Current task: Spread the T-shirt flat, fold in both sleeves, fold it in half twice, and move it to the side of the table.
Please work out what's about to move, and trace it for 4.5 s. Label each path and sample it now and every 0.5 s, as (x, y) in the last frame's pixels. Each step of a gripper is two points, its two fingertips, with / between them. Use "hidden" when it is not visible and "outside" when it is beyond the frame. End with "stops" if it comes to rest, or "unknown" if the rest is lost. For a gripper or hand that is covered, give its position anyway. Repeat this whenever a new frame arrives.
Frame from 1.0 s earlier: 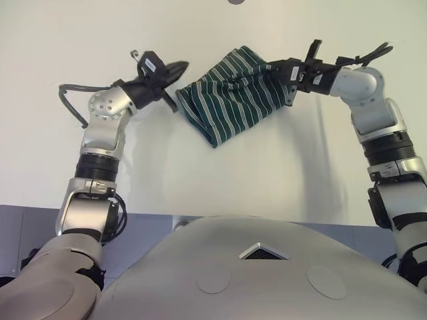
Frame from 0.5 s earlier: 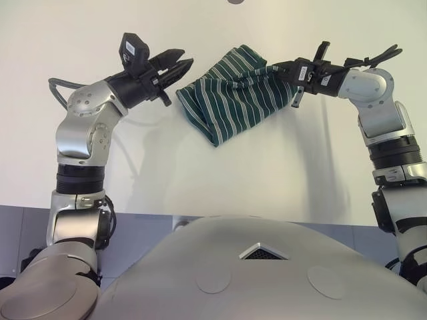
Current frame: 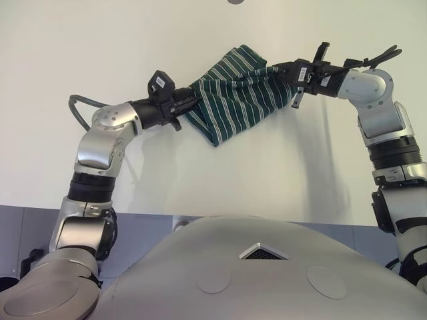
green striped T-shirt: (235, 95) (235, 95) (233, 98) (223, 94) (223, 84) (226, 72) (230, 59) (374, 59) (384, 53) (378, 51)
left gripper: (197, 92)/(202, 98) (204, 81)/(206, 88) (217, 105)/(219, 108) (178, 83)/(182, 86) (170, 67)/(173, 70) (155, 45)/(159, 47) (117, 8)/(122, 8) (111, 22)/(115, 23) (127, 7)/(140, 6) (173, 4)/(192, 6)
right gripper: (271, 66)/(273, 71) (272, 67)/(274, 73) (274, 71)/(273, 76) (256, 57)/(255, 64) (247, 49)/(246, 55) (240, 47)/(235, 56) (230, 52)/(215, 71) (368, 44)/(370, 49) (366, 8)/(344, 9) (324, 0)/(287, 0)

